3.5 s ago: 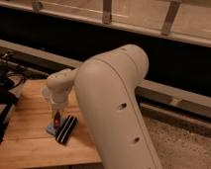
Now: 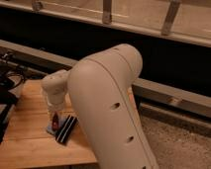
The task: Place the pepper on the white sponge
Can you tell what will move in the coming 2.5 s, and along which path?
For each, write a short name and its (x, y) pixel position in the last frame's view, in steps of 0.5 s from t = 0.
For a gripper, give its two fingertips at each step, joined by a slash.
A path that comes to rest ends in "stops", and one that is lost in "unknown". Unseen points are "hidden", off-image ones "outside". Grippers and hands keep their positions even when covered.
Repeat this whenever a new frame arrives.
robot's right gripper: (51, 120)/(59, 118) (51, 120)/(59, 118) (54, 119)/(55, 119) (52, 120)/(55, 119) (44, 121)/(60, 118) (40, 121)/(63, 116)

